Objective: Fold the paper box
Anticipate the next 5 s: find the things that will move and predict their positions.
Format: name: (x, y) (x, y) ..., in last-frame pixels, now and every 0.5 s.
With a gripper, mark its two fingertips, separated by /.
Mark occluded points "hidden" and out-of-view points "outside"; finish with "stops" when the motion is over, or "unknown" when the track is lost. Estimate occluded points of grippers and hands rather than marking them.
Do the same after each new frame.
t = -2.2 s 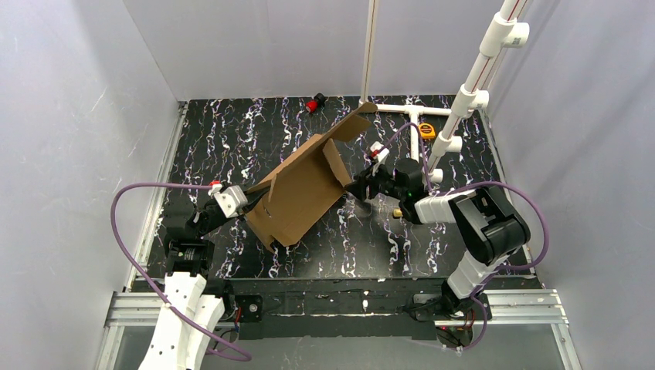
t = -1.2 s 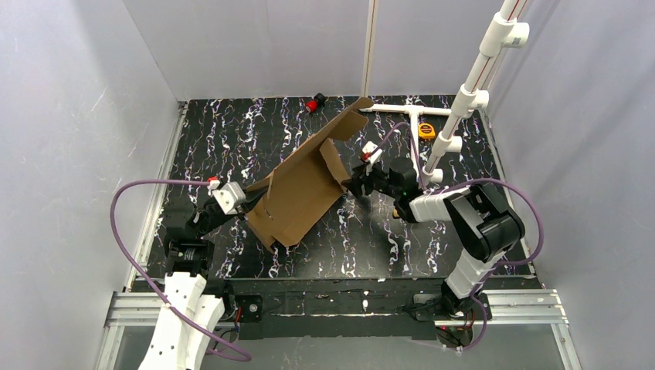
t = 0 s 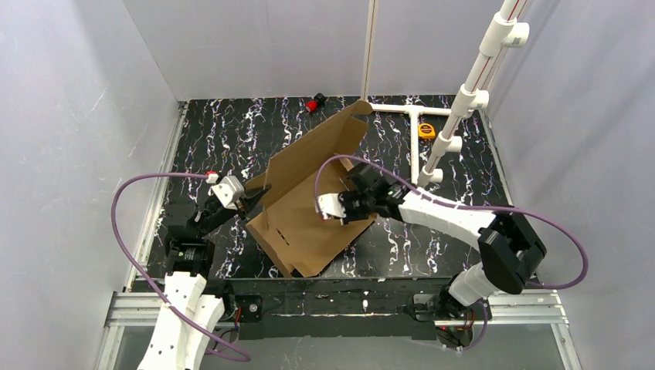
brown cardboard box: (311, 195) (311, 195) (311, 195) (311, 195) (311, 193) (308, 178) (301, 150) (299, 152) (297, 151) (300, 152) (303, 157)
robot's left gripper: (270, 182)/(270, 182) (270, 181)/(270, 181) (270, 181)/(270, 181) (268, 179)/(268, 179) (267, 176)/(267, 176) (261, 155)/(261, 155) (258, 133)/(258, 133) (260, 154)/(260, 154) (261, 163)/(261, 163) (266, 170)/(266, 170) (269, 177)/(269, 177)
robot's right gripper: (344, 211)/(344, 211) (365, 195)/(366, 192) (356, 191)/(366, 171) (347, 175)/(355, 166) (357, 166)/(357, 166) (352, 145)/(352, 145) (351, 123)/(351, 123) (351, 136)/(351, 136) (355, 150)/(355, 150) (354, 159)/(354, 159) (351, 167)/(353, 165)

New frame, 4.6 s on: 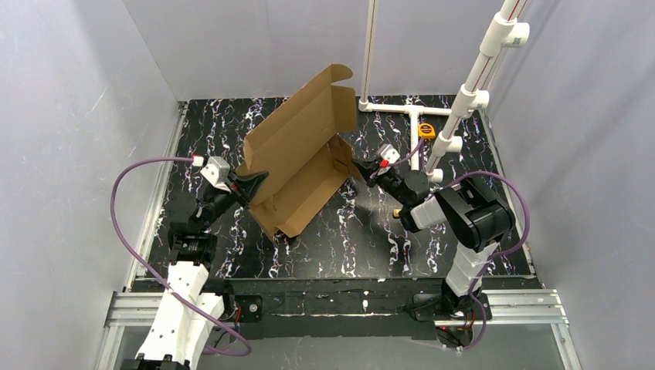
robot's right gripper: (354, 159)/(354, 159) (352, 167)/(353, 165) (350, 172)/(353, 168) (346, 175)/(347, 174) (336, 178)/(339, 174) (352, 180)/(357, 167) (344, 170)/(358, 151) (335, 166)/(349, 147) (330, 167)/(342, 149) (332, 163)/(342, 143) (331, 159)/(337, 144)

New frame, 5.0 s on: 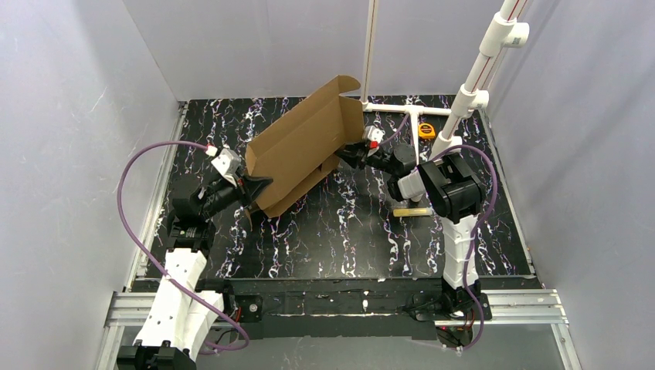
brown cardboard box: (302, 147) (301, 147) (297, 153) (303, 178) (305, 186) stops
robot's left gripper: (272, 177)/(272, 177) (270, 172)/(270, 172) (262, 165)/(262, 165) (265, 177)/(265, 177) (266, 182)/(266, 182) stops
robot's right gripper: (334, 152)/(337, 146) (338, 149)/(339, 147) (344, 151)/(345, 149) (349, 173)/(350, 172) (353, 197)/(358, 190) (360, 191)/(361, 191) (353, 193)/(362, 181) (353, 181)/(356, 178) (352, 182)/(352, 181) (354, 189)/(362, 179) (361, 183)/(361, 183)

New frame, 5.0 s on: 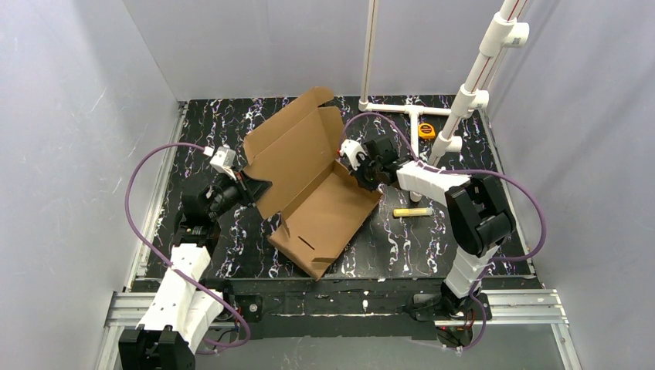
brown cardboard box: (307, 183) (307, 181) (313, 178) (313, 187) (313, 196) (316, 200) (315, 179) stops
robot's left gripper: (270, 181)/(270, 181) (269, 177)/(269, 177) (272, 167)/(272, 167) (274, 178)/(274, 178) (276, 179)/(276, 179) (255, 167)/(272, 180) (246, 195)/(259, 194) (263, 183)/(275, 181) (261, 175)/(269, 173) (276, 183)/(280, 182) (276, 176)/(280, 174)
robot's right gripper: (361, 184)/(362, 183) (356, 191)/(368, 176) (361, 178)/(368, 150) (350, 150)/(345, 113) (333, 144)/(330, 133) (336, 133)/(336, 133) (342, 130)/(342, 130) (341, 130)/(341, 130) (340, 131)/(340, 131) (340, 134)/(340, 134) (342, 138)/(342, 138)

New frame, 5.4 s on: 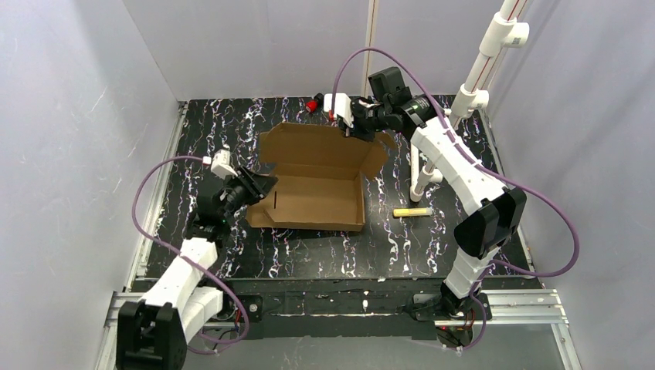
robot's left gripper: (271, 180)/(275, 178) (239, 203)/(255, 195) (253, 205)/(254, 205) (260, 195)/(260, 195) (269, 193)/(269, 193) (268, 195)/(278, 193) (260, 188)/(270, 181) (250, 179)/(258, 172) (257, 182)/(270, 171) (268, 187)/(283, 180) (267, 187)/(274, 185)
robot's right gripper: (343, 134)/(343, 134) (343, 133)/(343, 133) (343, 134)/(343, 134) (341, 134)/(341, 134) (338, 133)/(338, 133) (337, 134)/(337, 134) (337, 135)/(337, 135) (337, 135)/(337, 135) (337, 135)/(337, 135) (336, 137)/(336, 136) (330, 147)/(330, 147)

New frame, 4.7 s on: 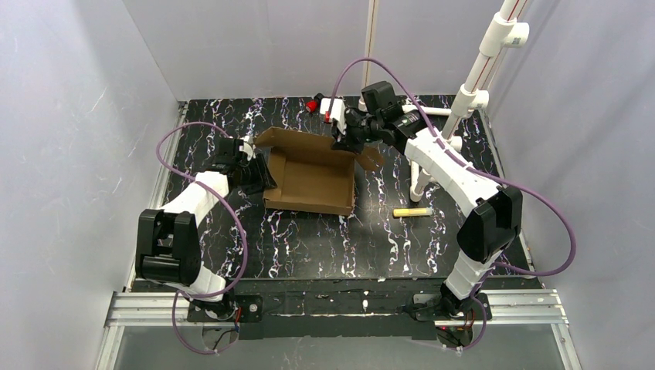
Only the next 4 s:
robot's left gripper: (268, 188)/(275, 185) (265, 188)/(265, 188) (261, 185)/(272, 184) (256, 183)/(274, 178) (257, 174)/(276, 171) (249, 183)/(269, 176) (262, 186)/(272, 185) (262, 187)/(262, 187) (254, 186)/(267, 186)
robot's right gripper: (330, 147)/(330, 147) (324, 149)/(327, 137) (323, 150)/(326, 139) (325, 142)/(326, 142) (323, 144)/(323, 144) (321, 149)/(321, 148) stops

